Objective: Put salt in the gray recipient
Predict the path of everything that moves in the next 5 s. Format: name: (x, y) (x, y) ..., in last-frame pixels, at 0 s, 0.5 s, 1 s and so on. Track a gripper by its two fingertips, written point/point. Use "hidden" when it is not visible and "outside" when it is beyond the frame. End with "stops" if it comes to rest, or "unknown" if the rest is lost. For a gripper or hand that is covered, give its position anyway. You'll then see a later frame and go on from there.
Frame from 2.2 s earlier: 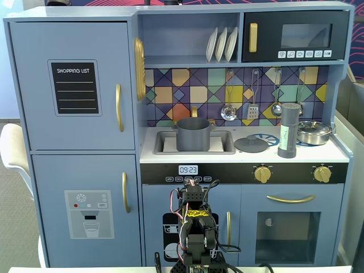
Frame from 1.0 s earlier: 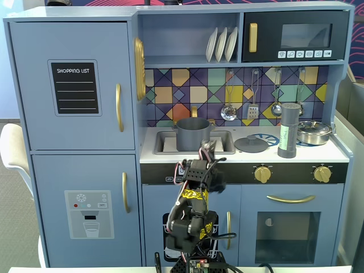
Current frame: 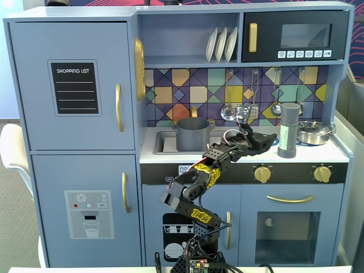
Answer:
gray salt shaker: (288, 130) (288, 130) (288, 130) (288, 129) (284, 124) (255, 109) (203, 94) (181, 92) (185, 96) (184, 99) (176, 96)
black robot gripper: (262, 134)/(276, 135) (275, 131)/(291, 133) (283, 128)/(299, 129) (285, 124)/(302, 125) (281, 117)/(297, 119) (252, 101)/(265, 109) (203, 84)/(208, 98) (187, 83)/(182, 99) (193, 90)/(181, 102) (193, 93)/(180, 105) (186, 89)/(173, 100)

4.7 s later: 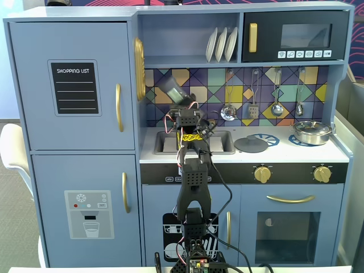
gray salt shaker: (183, 101) (172, 93) (187, 103) (182, 100) (177, 95) (191, 90) (239, 101) (275, 116) (287, 127) (289, 130) (290, 130)
black robot gripper: (193, 95)/(180, 106) (181, 85)/(168, 97) (196, 96)/(183, 107) (192, 94)/(179, 105) (187, 89)/(175, 101) (197, 82)/(191, 98) (238, 94)/(246, 103) (271, 110)/(288, 112) (283, 122)/(300, 123) (286, 126)/(303, 128) (271, 136)/(287, 137)

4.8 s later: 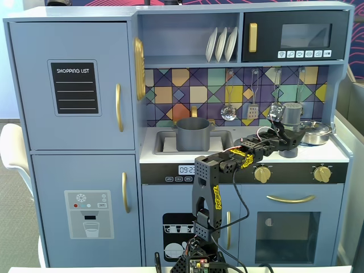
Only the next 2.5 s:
black robot gripper: (287, 129)/(305, 131) (246, 146)/(260, 147) (204, 163)/(214, 164) (189, 179)/(196, 179) (191, 191)/(196, 191) (192, 192)/(196, 192)

